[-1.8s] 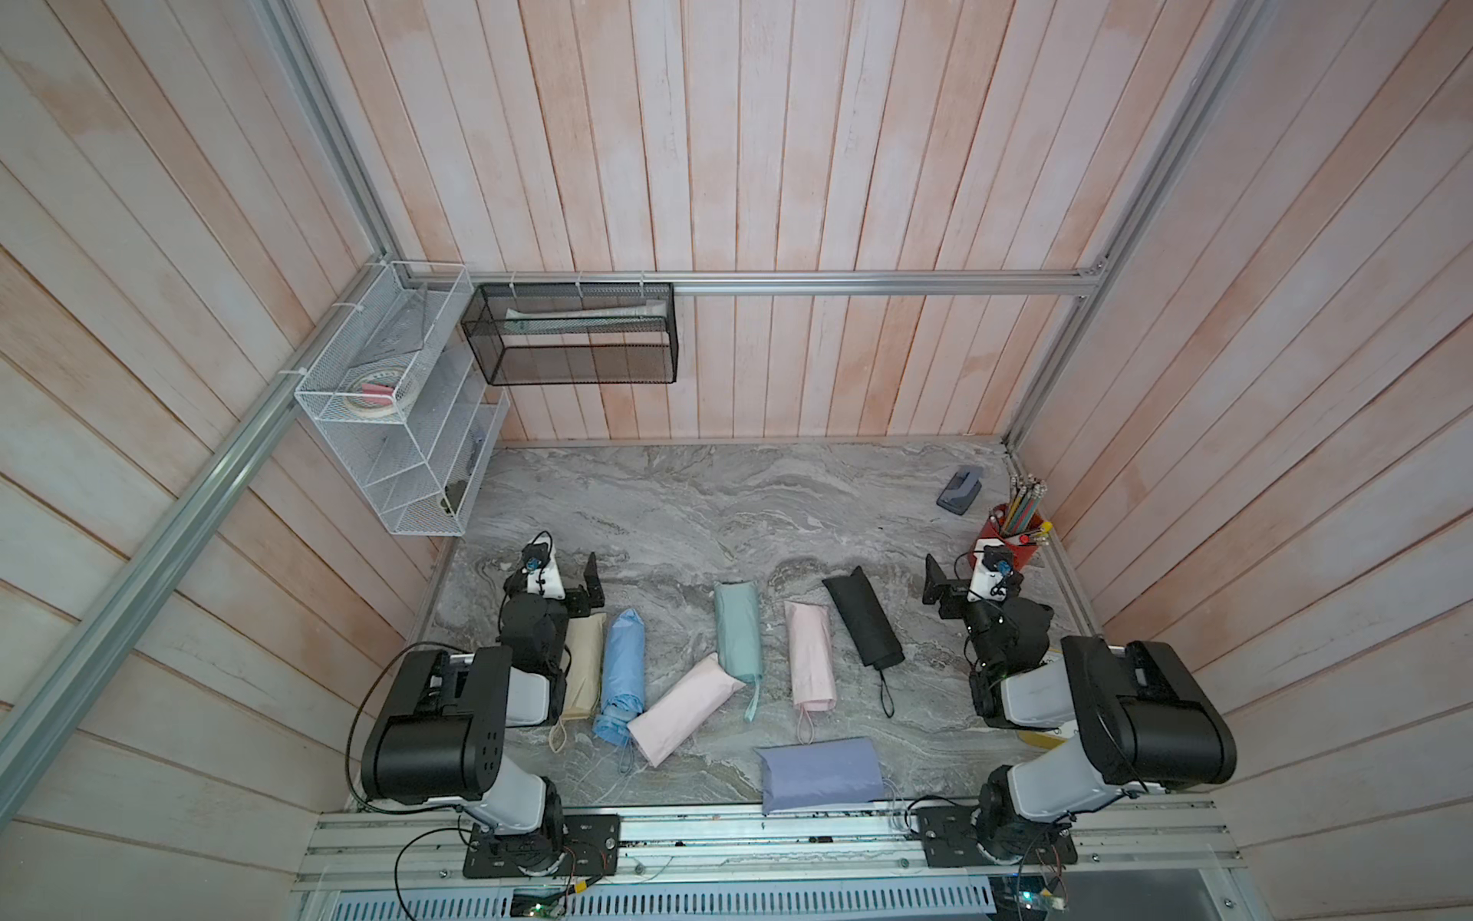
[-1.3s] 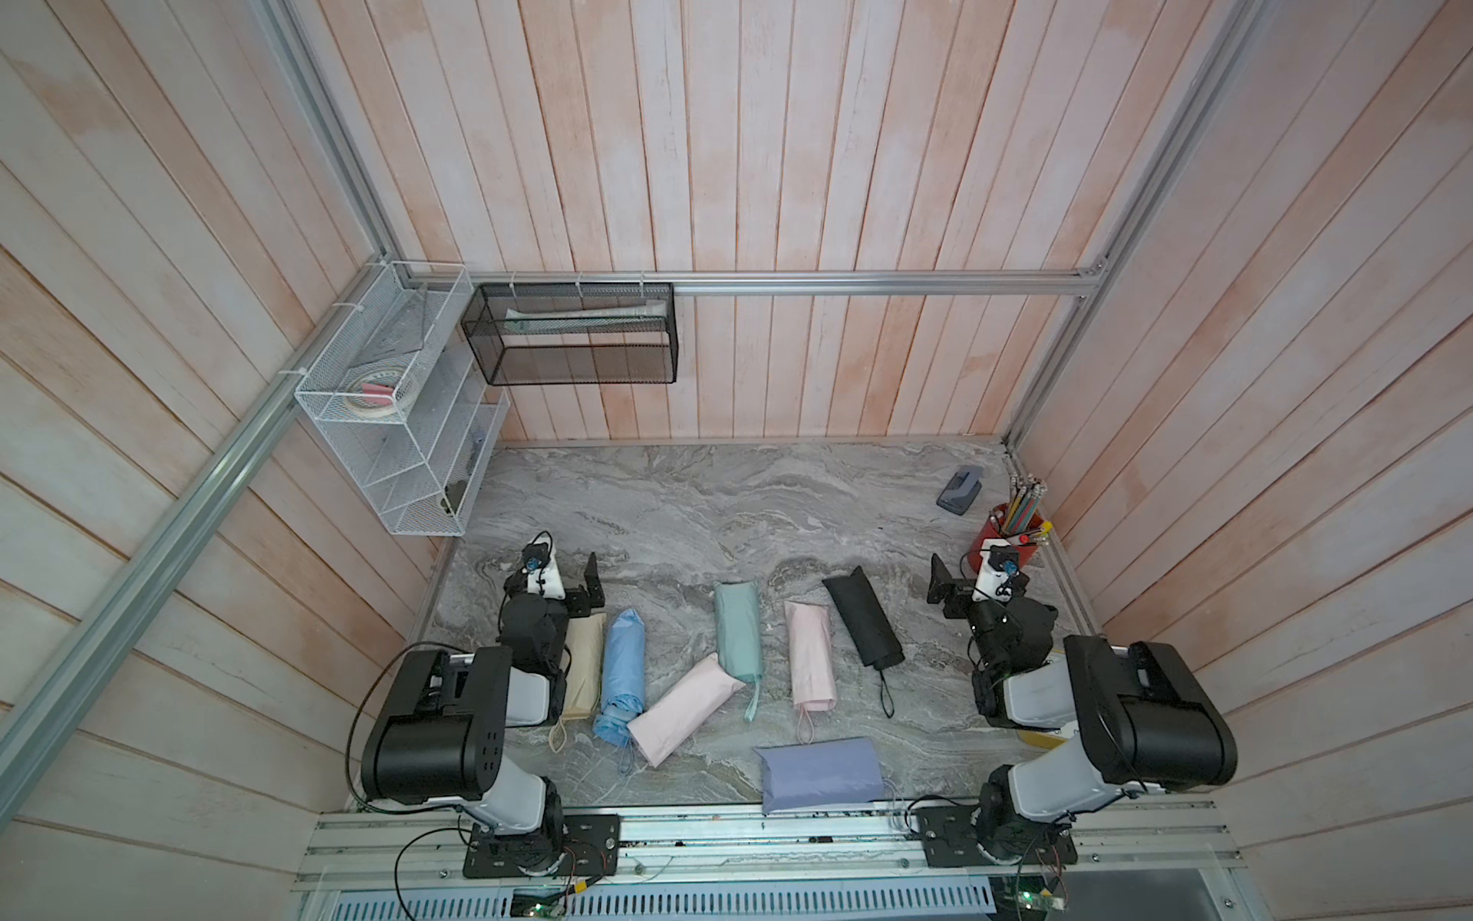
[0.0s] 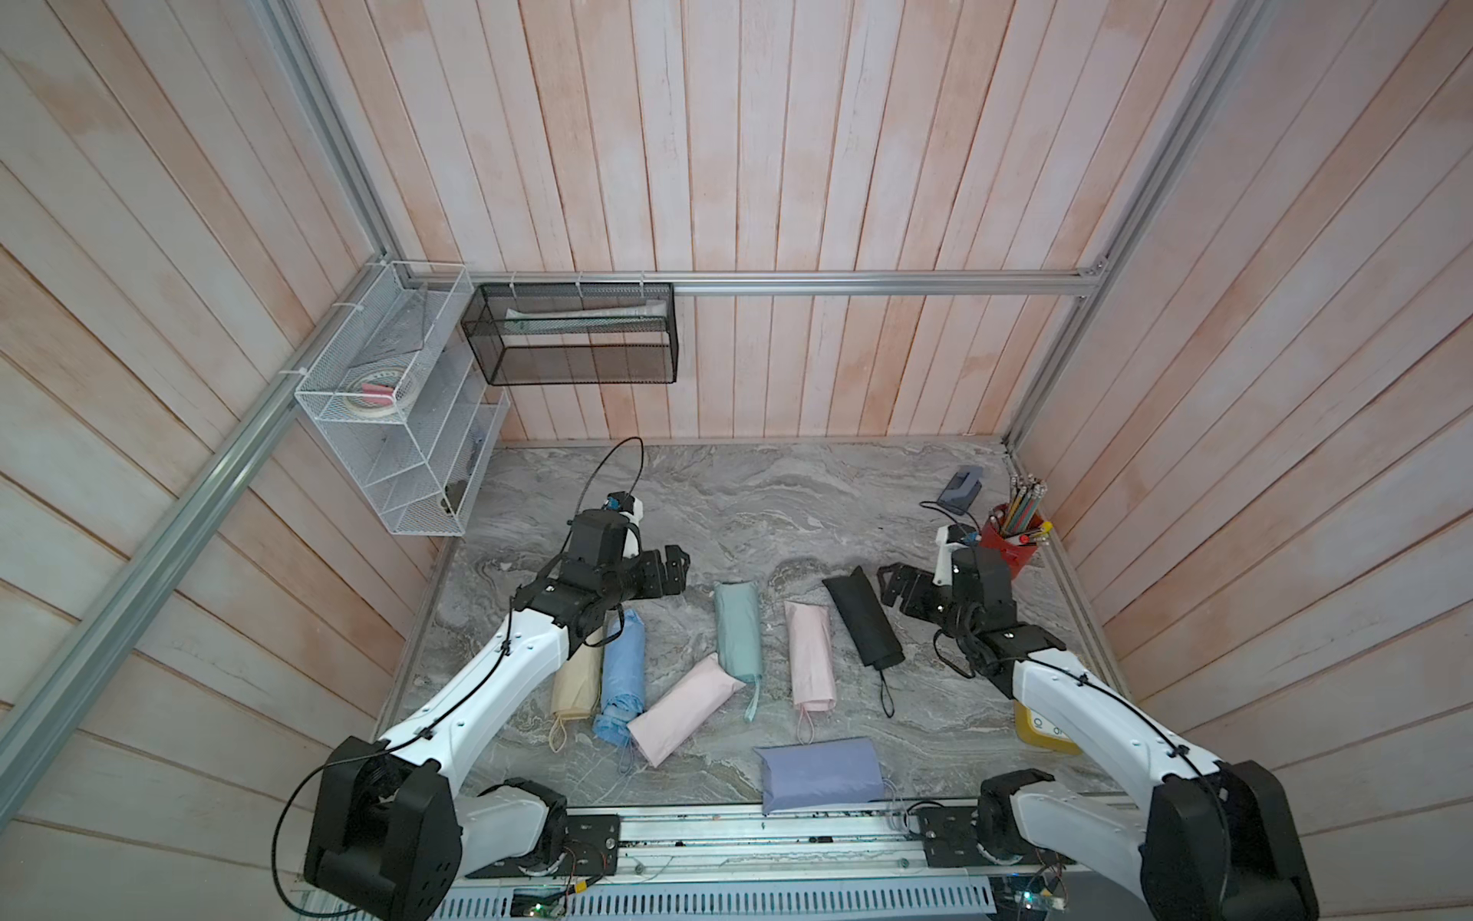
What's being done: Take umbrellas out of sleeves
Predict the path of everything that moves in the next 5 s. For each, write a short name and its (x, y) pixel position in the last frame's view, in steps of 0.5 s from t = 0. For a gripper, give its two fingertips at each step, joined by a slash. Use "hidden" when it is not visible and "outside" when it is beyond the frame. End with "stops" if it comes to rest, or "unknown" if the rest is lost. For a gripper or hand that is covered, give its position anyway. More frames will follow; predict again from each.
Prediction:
beige umbrella sleeve: (580, 665) (580, 665) (582, 665) (610, 657) (672, 643) (701, 623) (669, 599) (647, 576) stops
beige folded umbrella: (580, 670) (580, 670) (582, 669) (610, 662) (672, 647) (703, 628) (671, 602) (649, 579) stops
blue sleeved umbrella: (621, 677) (621, 677) (621, 677) (647, 673) (711, 664) (759, 648) stops
wide pink sleeved umbrella: (686, 709) (686, 709) (686, 709) (700, 714) (736, 728) (757, 734) stops
mint green sleeved umbrella: (739, 631) (739, 631) (739, 631) (747, 628) (769, 622) (793, 606) stops
robot's left gripper: (634, 563)/(687, 558) (559, 622)/(594, 599) (561, 685)/(594, 659) (577, 678)/(589, 670) (646, 660)/(659, 654) (712, 643)/(724, 636) (648, 622)/(661, 610) (653, 589)/(673, 568) (611, 586)/(639, 548) (597, 595)/(622, 557) (582, 548)/(610, 519)
robot's right gripper: (884, 569)/(931, 584) (804, 604)/(851, 599) (803, 604)/(850, 600) (805, 608)/(851, 604) (806, 609)/(853, 605) (803, 610)/(850, 603) (726, 622)/(768, 597) (695, 617)/(737, 595) (677, 611)/(712, 593) (652, 617)/(685, 598) (701, 618)/(734, 604)

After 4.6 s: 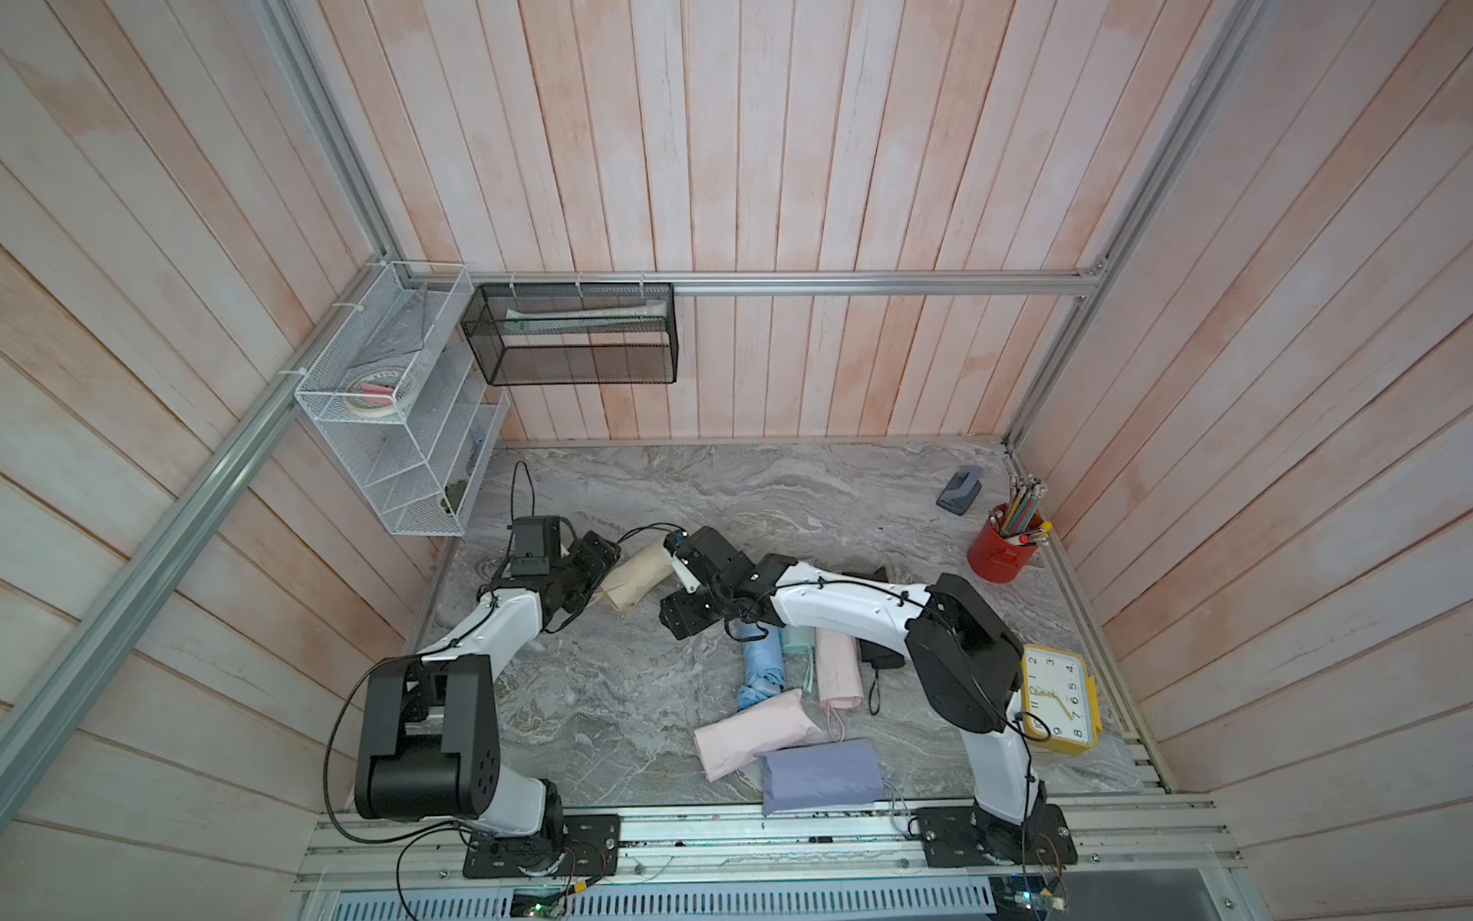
robot's left gripper: (594, 585)/(619, 550) (587, 565)/(615, 536) (638, 590)/(669, 564) (659, 594)/(691, 567) (615, 585)/(645, 555) (618, 586)/(647, 556) (607, 592)/(635, 561) (603, 596)/(628, 568) (607, 586)/(615, 572) (610, 570)/(618, 554) (611, 564)/(618, 550)
robot's right gripper: (659, 619)/(692, 599) (702, 618)/(736, 604) (706, 622)/(739, 607) (707, 624)/(739, 607) (723, 582)/(747, 566) (715, 598)/(732, 582) (723, 587)/(726, 585) (718, 594)/(718, 594) (710, 610)/(711, 610) stops

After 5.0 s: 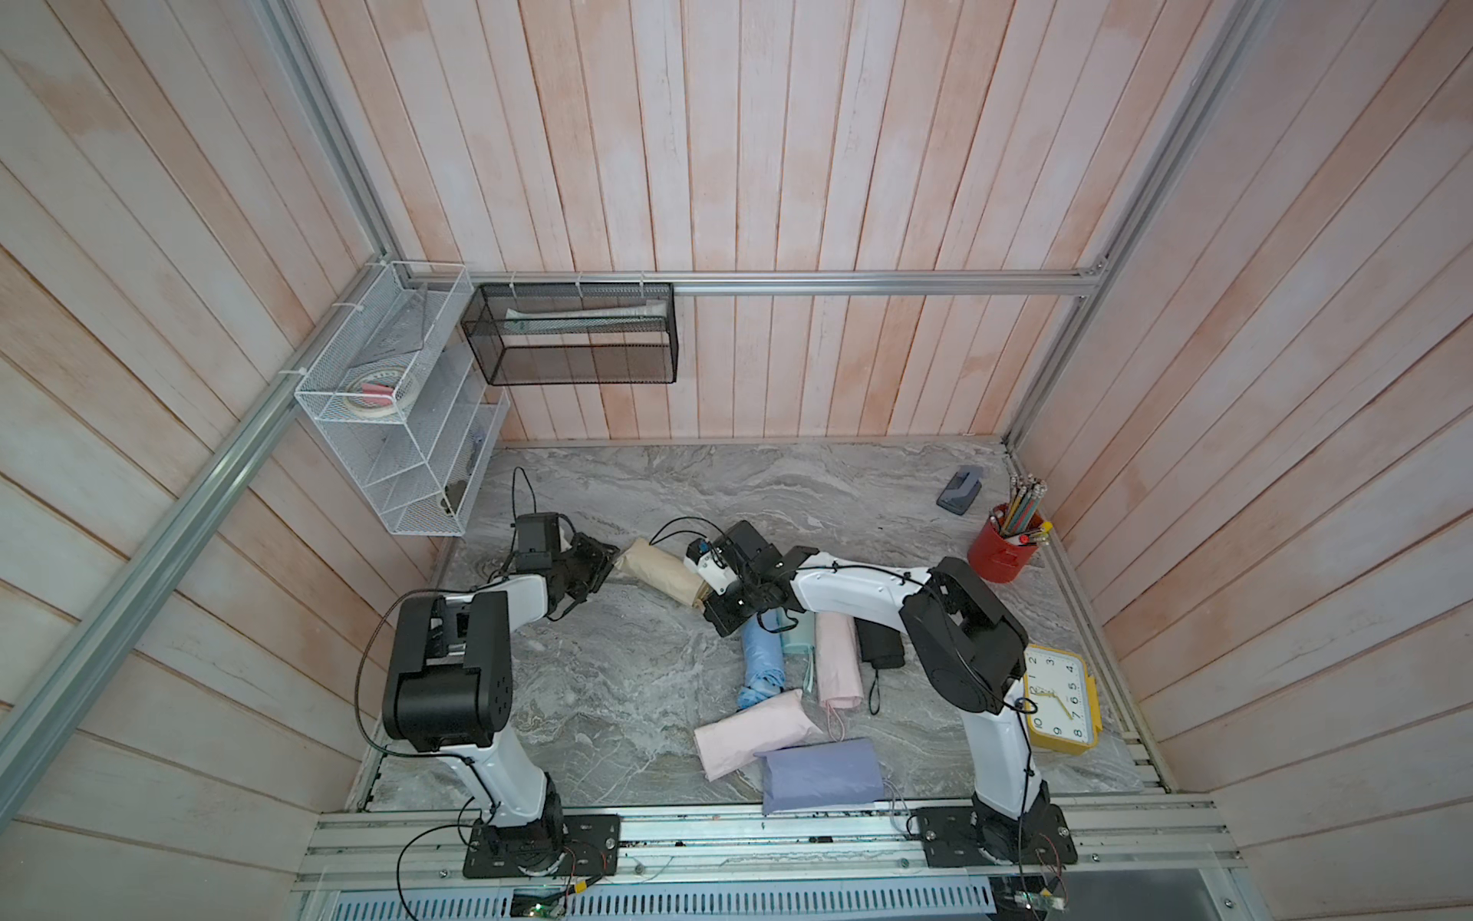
beige umbrella sleeve: (663, 573) (663, 573) (663, 573) (659, 577) (656, 580) (651, 583) (644, 583) stops
robot's left gripper: (611, 564)/(618, 550) (614, 573)/(620, 559) (618, 563)/(618, 562) (617, 563)/(617, 563) (613, 564)/(613, 564) (608, 566)/(608, 566) (600, 562)/(600, 562) (595, 561)/(595, 560) (579, 522)/(594, 503) (600, 536)/(621, 523) (615, 559)/(621, 555)
robot's right gripper: (704, 617)/(704, 617) (704, 617)/(704, 617) (703, 618)/(704, 617) (704, 631)/(704, 631) (702, 644)/(702, 644) stops

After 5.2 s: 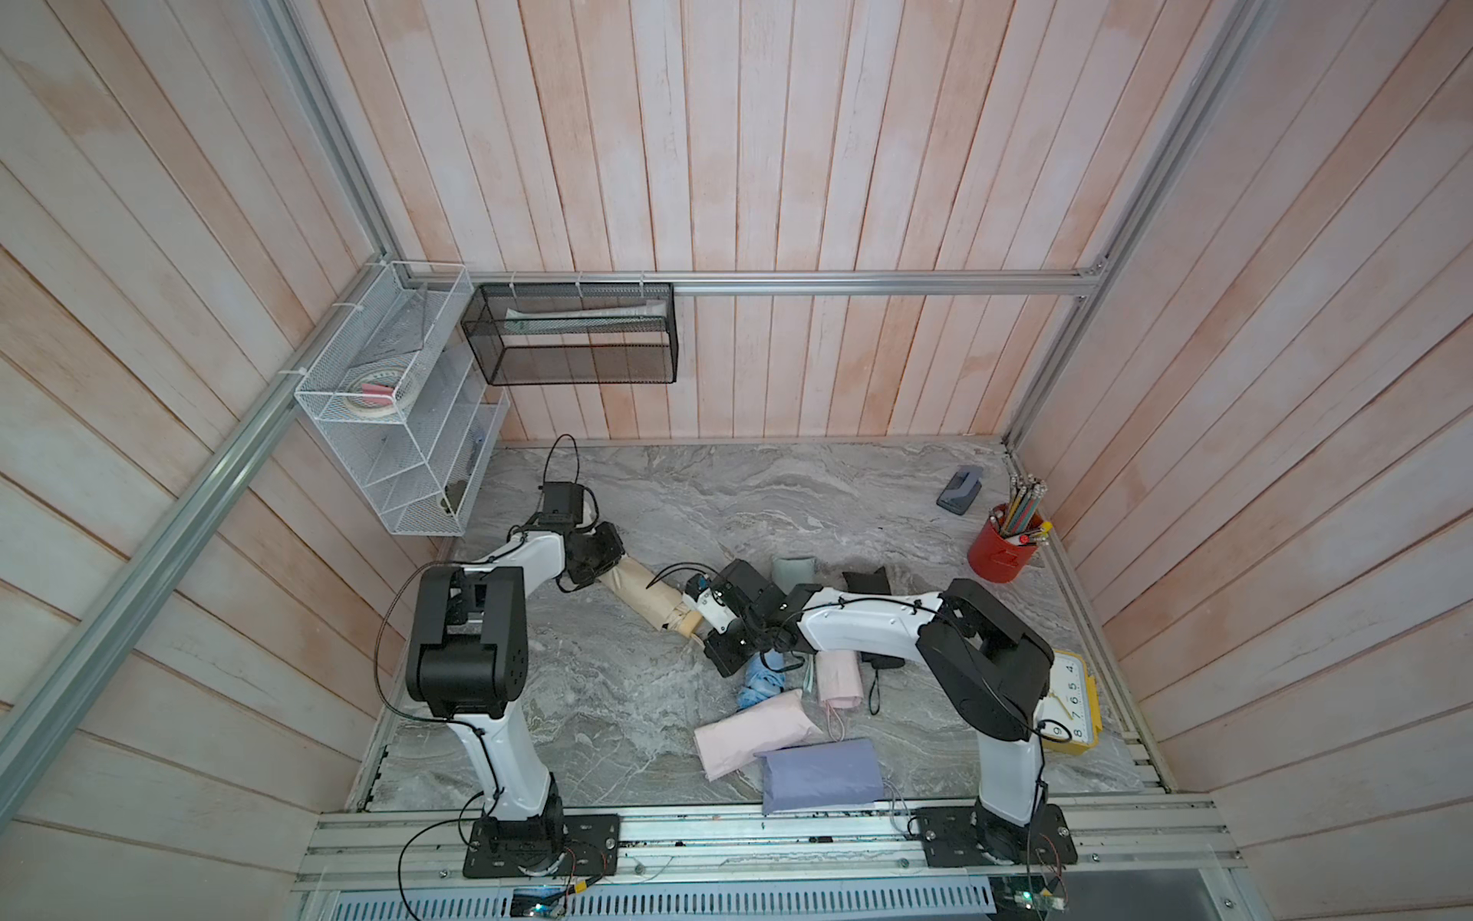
beige umbrella sleeve: (635, 585) (629, 586) (623, 585) (616, 581) (610, 574) (602, 560) (592, 540) stops
robot's left gripper: (619, 557)/(619, 556) (606, 558)/(607, 558) (601, 559)/(601, 558) (594, 553)/(594, 553) (590, 541)/(590, 541) (582, 526)/(582, 526) (571, 497)/(572, 497) (561, 510)/(585, 496) (594, 553)/(617, 538) (605, 560)/(625, 544) (606, 575)/(628, 559)
robot's right gripper: (705, 654)/(705, 654) (705, 654)/(706, 654) (706, 654)/(706, 654) (709, 657)/(709, 657) (710, 659)/(710, 659) (710, 659)/(710, 659) (710, 659)/(710, 659) (710, 659)/(710, 659) (704, 593)/(710, 589) (693, 600)/(699, 597) (654, 616)/(659, 613)

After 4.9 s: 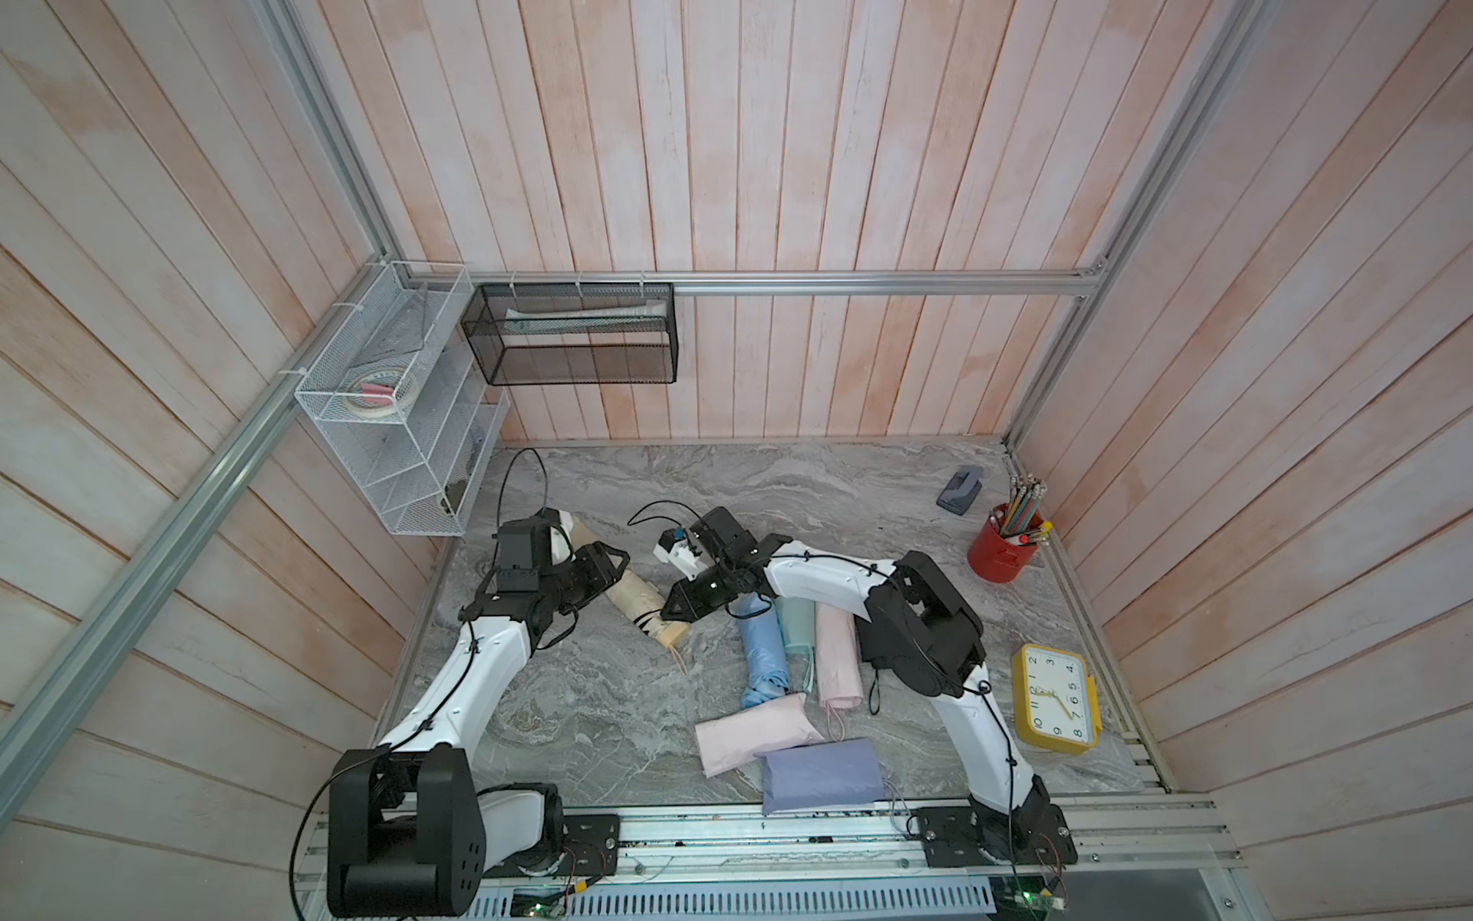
beige folded umbrella: (644, 608) (620, 602) stops
blue sleeved umbrella: (762, 649) (762, 649) (762, 649) (745, 638) (720, 610) (703, 592) (702, 592) (702, 590) (710, 588) (719, 586) (721, 584)
robot's left gripper: (607, 573)/(628, 557) (606, 583)/(627, 567) (635, 586)/(657, 572) (642, 587)/(664, 574) (644, 589)/(665, 575) (648, 590)/(669, 576) (653, 591)/(674, 577) (653, 591)/(674, 577) (654, 589)/(675, 576) (659, 577)/(681, 563) (659, 577)/(681, 563)
robot's right gripper: (660, 618)/(666, 615) (620, 608)/(625, 605) (739, 622)/(750, 617) (737, 634)/(751, 629) (693, 586)/(705, 580) (711, 614)/(723, 605) (701, 636)/(724, 619) (711, 619)/(716, 616) (756, 608)/(758, 607) (743, 616)/(763, 604) (725, 595)/(748, 581)

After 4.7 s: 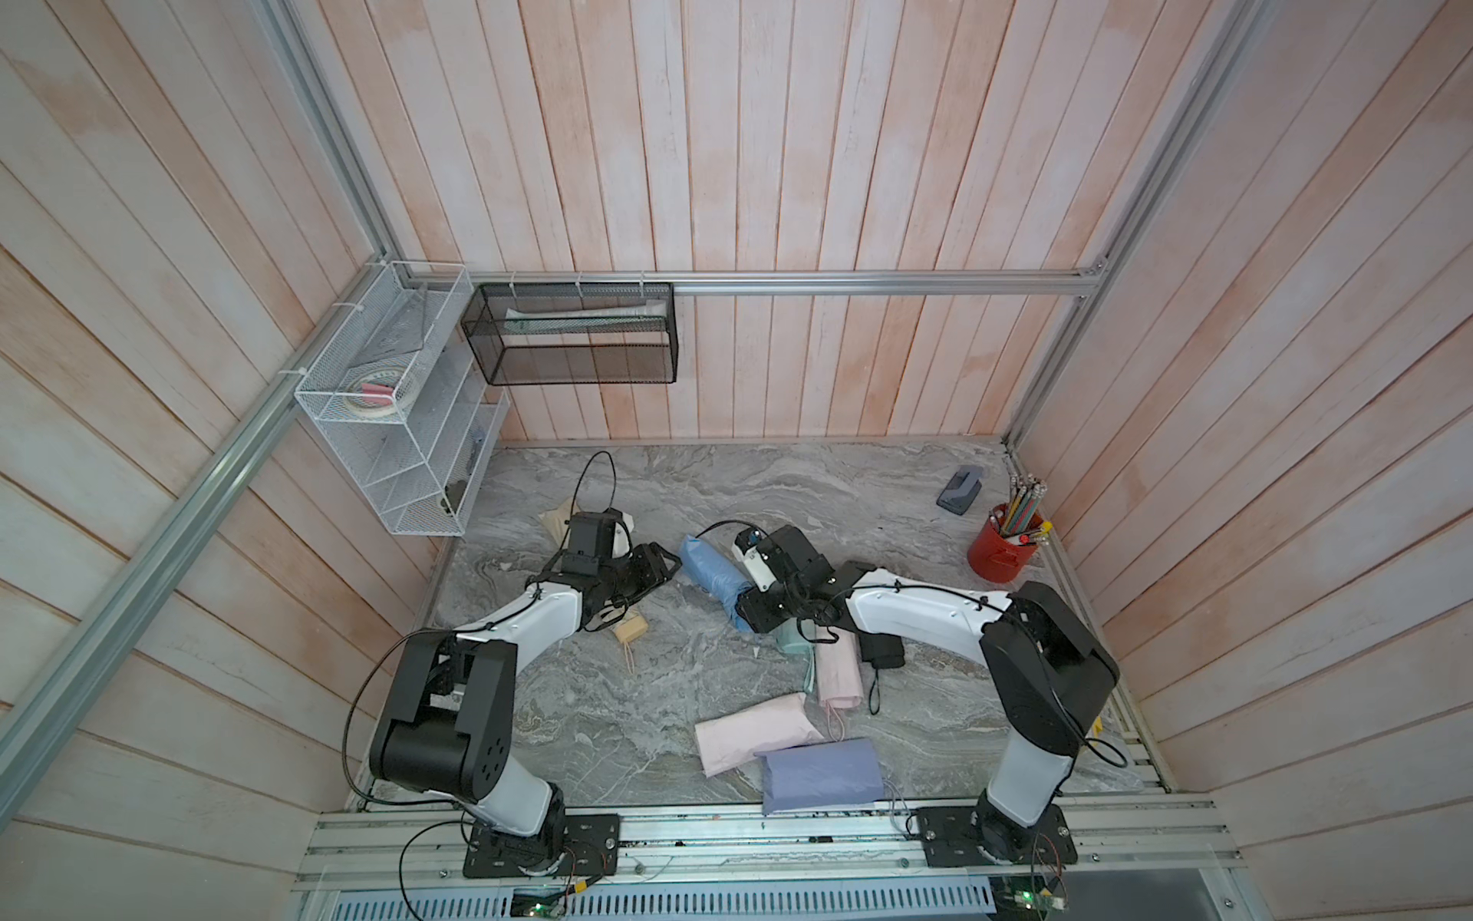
blue sleeved umbrella: (723, 585) (721, 584) (718, 583) (714, 581) (710, 581) (707, 583) (705, 586) (703, 588) (700, 588) (688, 585) (685, 584)
robot's left gripper: (659, 577)/(681, 563) (659, 577)/(681, 563) (662, 570)/(684, 556) (664, 550)/(686, 537) (672, 537)/(684, 531) (662, 552)/(678, 545) (668, 551)/(668, 551) (663, 553)/(663, 553) (662, 556)/(662, 556) (647, 545)/(648, 545) (650, 544)/(650, 544)
robot's right gripper: (736, 610)/(759, 596) (724, 601)/(744, 588) (727, 606)/(747, 591) (731, 606)/(745, 595) (729, 605)/(739, 597) (731, 604)/(737, 600) (735, 602)/(735, 602) (737, 605)/(737, 605) (745, 612)/(746, 611) (750, 627)/(759, 620) (711, 594)/(728, 582)

